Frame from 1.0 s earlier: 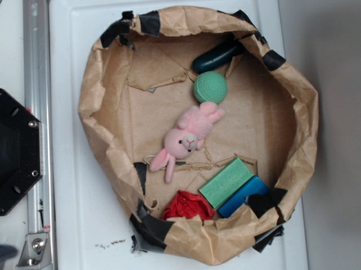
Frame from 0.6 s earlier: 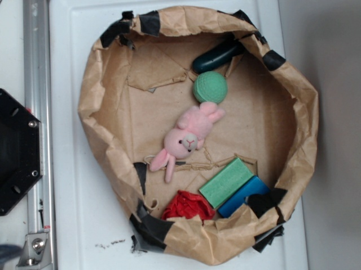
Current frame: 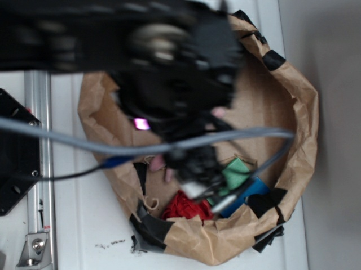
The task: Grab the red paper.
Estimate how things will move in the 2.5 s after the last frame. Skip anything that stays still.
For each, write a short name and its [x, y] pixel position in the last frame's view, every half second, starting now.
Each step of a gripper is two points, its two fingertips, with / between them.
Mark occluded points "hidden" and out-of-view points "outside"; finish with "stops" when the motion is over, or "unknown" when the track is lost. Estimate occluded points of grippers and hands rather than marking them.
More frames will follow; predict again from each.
crumpled red paper: [188, 208] [188, 208] [187, 217] [193, 183] [199, 150] [204, 123]
black robot gripper: [153, 124]/[200, 110] [166, 157]/[214, 150] [171, 202]/[212, 208] [178, 172]/[216, 178] [184, 141]/[220, 149] [189, 117]/[223, 125]

